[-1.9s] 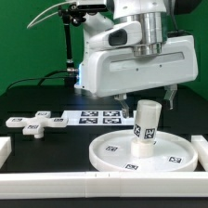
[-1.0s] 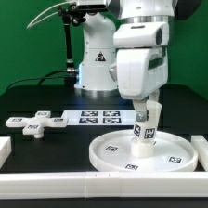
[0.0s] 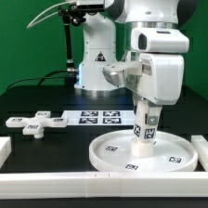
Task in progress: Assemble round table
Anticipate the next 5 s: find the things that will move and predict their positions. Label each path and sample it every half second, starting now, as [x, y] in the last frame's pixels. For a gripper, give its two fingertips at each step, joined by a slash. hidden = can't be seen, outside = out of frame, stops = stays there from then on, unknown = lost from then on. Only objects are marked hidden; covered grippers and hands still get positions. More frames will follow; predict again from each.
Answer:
gripper: [151, 124]/[140, 116] [148, 123]/[141, 117] [148, 123]/[141, 117] [142, 122]/[146, 117] [139, 122]/[149, 117] [131, 122]/[150, 118] [132, 121]/[154, 119] [132, 120]/[154, 120] [135, 119]/[154, 122] [138, 118]/[152, 123] [143, 118]/[148, 124]

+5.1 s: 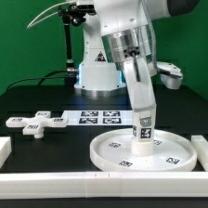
gripper: [145, 118]/[147, 124] [146, 116]/[146, 127] [140, 118]/[150, 126] [132, 121]/[159, 124] [129, 123]/[164, 121] [129, 124]/[163, 116] [130, 125]/[157, 115] [134, 126]/[149, 114] [147, 127]/[147, 114] [152, 127]/[141, 114] [154, 126]/[135, 114]

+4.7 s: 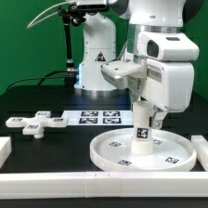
white cylindrical table leg: [144, 123] [143, 123] [142, 123] [138, 123] [138, 123] [138, 124] [139, 124] [142, 124] [143, 124] stops
white round tabletop: [143, 150] [143, 151] [141, 151] [138, 150] [138, 150] [138, 150] [139, 150] [142, 150] stops
gripper: [154, 126]/[138, 114] [149, 125]/[137, 117] [147, 125]/[136, 117] [138, 125]/[137, 117] [134, 125]/[141, 117] [128, 124]/[144, 118] [128, 123]/[148, 119] [132, 121]/[154, 121] [133, 120]/[154, 122] [136, 119]/[154, 123] [140, 118]/[152, 125]

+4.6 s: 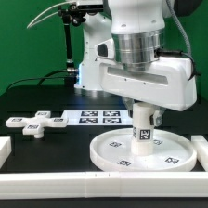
white cylindrical table leg: [144, 124] [144, 124] [144, 124] [145, 124] [144, 125] [143, 126] [143, 126] [144, 127] [145, 128] stops
white round tabletop: [143, 150] [143, 150] [144, 150] [144, 150] [144, 153] [144, 154] [144, 154] [144, 155] [145, 156] stops
gripper: [137, 119]/[154, 124] [140, 118]/[152, 125] [144, 118]/[149, 126] [147, 118]/[147, 126] [150, 117]/[145, 126] [154, 112]/[161, 125] [155, 113]/[174, 123] [144, 117]/[174, 122] [136, 119]/[172, 118] [133, 123]/[168, 117] [137, 126]/[161, 116]

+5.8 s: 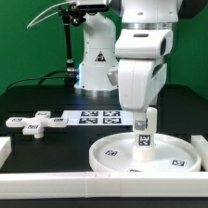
gripper: [142, 127]/[150, 116] [148, 127]/[148, 115] [146, 125]/[147, 117] [141, 124]/[148, 117] [137, 123]/[152, 118] [133, 122]/[155, 119] [133, 121]/[157, 121] [133, 120]/[154, 123] [136, 119]/[153, 124] [139, 118]/[151, 124] [138, 118]/[170, 124]

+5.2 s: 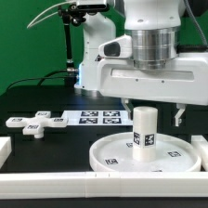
gripper: [138, 120]/[173, 124] [138, 121]/[174, 124] [140, 107]/[176, 108] [109, 106]/[143, 106] [79, 106]/[112, 102] [61, 108]/[94, 105] [50, 112]/[80, 106] [46, 112]/[72, 106] [26, 112]/[51, 106] [22, 115]/[47, 108] [21, 119]/[46, 111]

